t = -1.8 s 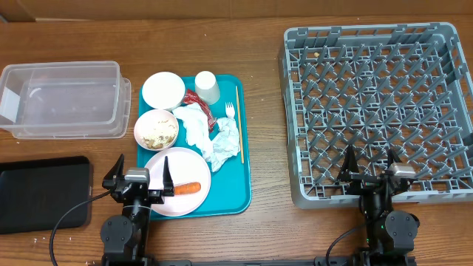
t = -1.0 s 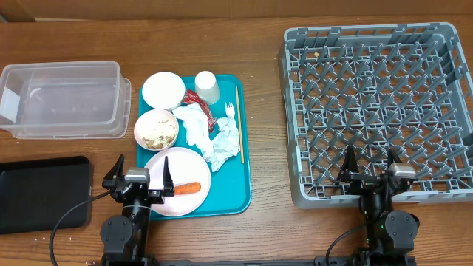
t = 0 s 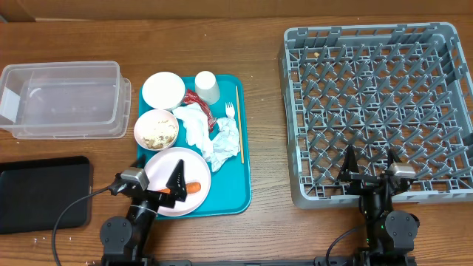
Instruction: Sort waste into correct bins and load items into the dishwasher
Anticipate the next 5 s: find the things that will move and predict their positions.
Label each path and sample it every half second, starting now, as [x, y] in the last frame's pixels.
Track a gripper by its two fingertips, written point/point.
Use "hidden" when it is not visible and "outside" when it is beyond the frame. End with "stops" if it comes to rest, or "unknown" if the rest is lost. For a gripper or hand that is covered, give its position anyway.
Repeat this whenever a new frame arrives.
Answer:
orange carrot: [178, 190] [178, 190] [178, 190] [178, 190] [178, 190] [178, 190] [178, 190] [178, 190] [175, 193] [173, 190] [169, 188]
robot's left gripper: [143, 155]/[179, 159] [165, 172]/[193, 178] [152, 179]/[177, 157] [160, 199]/[173, 161] [168, 208]/[178, 170] [171, 206]/[181, 172] [174, 206]/[184, 173] [181, 198]/[186, 180] [172, 197]/[176, 187] [168, 201]/[176, 183] [171, 199]/[174, 193]

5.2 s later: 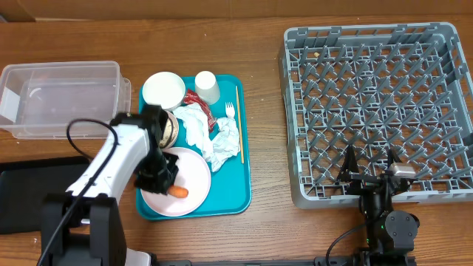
orange carrot: [166, 188] [97, 173] [24, 194] [34, 215] hidden [38, 223] stops
robot's left gripper: [166, 194]/[169, 188] [96, 178]/[98, 172] [19, 202]/[18, 194] [36, 216]/[36, 198] [24, 207]/[25, 191] [76, 121]/[80, 97] [153, 115]/[190, 107] [160, 134]/[185, 130] [170, 129]/[183, 127] [175, 129]/[182, 128] [178, 129]/[179, 129]

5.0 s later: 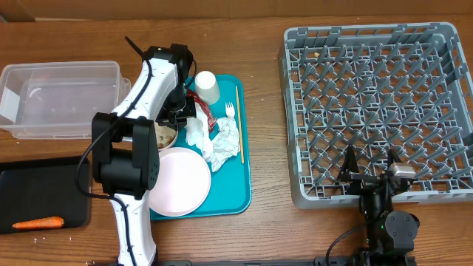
pink bowl: [156, 130] [154, 123] [131, 112] [70, 132] [50, 175] [48, 178] [37, 172] [34, 176] [35, 175] stops
rice and food scraps: [158, 134] [156, 127] [131, 116] [73, 134] [53, 178] [50, 185] [45, 190] [46, 203] [49, 204] stops
robot's left gripper: [178, 129]/[179, 129] [177, 124]/[177, 124] [170, 104]/[170, 104] [87, 110]/[87, 110] [57, 155]/[57, 154] [42, 160]/[42, 159] [22, 167]/[22, 166] [18, 169]/[18, 169] stops

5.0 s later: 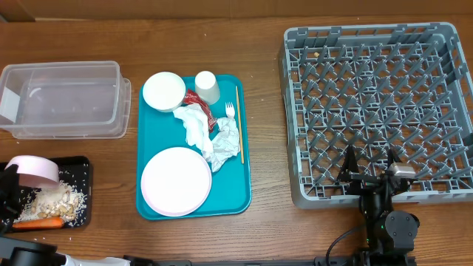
pink bowl: [33, 172] [40, 168] [36, 138] [113, 108] [153, 117] [160, 130] stops
robot's left gripper: [17, 167]/[17, 167] [20, 165]/[20, 164] [18, 136]/[18, 136] [125, 88]/[125, 88] [179, 112]/[179, 112] [182, 127]/[183, 127] [178, 130]/[181, 130] [174, 122]/[180, 121] [177, 150]/[177, 150] [171, 136]/[171, 136] [182, 120]/[207, 115]

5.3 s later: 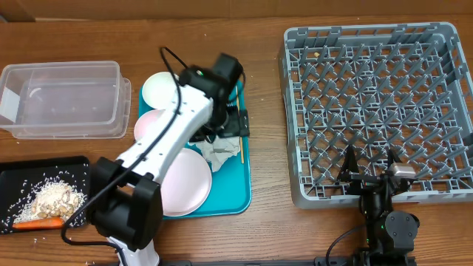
crumpled white napkin: [195, 129] [195, 129] [196, 128] hidden hidden hidden hidden [84, 102] stops
robot's left gripper: [205, 139]/[241, 134] [201, 152]/[229, 150] [211, 147]/[224, 146] [213, 153]/[213, 153] [217, 125]/[217, 125] [144, 90]/[144, 90] [84, 92]/[92, 84] [81, 99]/[98, 83] [182, 112]/[211, 108] [216, 150]/[238, 152] [210, 155]/[232, 158]

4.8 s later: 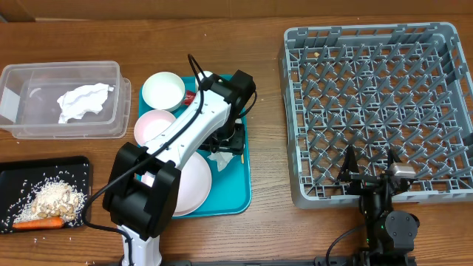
crumpled white napkin: [228, 143] [230, 140] [224, 116] [166, 57] [62, 61] [76, 87] [84, 103] stops
red wrapper: [203, 111] [203, 111] [203, 111] [203, 111] [203, 111] [203, 111] [203, 111] [203, 111] [203, 111] [203, 117] [202, 124]
robot's left gripper: [210, 150]/[233, 152] [216, 159]/[227, 160] [223, 147]/[223, 147] [148, 89]/[148, 89] [75, 93]/[82, 82] [84, 98]/[98, 76] [175, 96]/[205, 80] [202, 116]/[227, 102] [204, 117]/[221, 108] [211, 116]/[212, 116] [200, 103]/[200, 103]

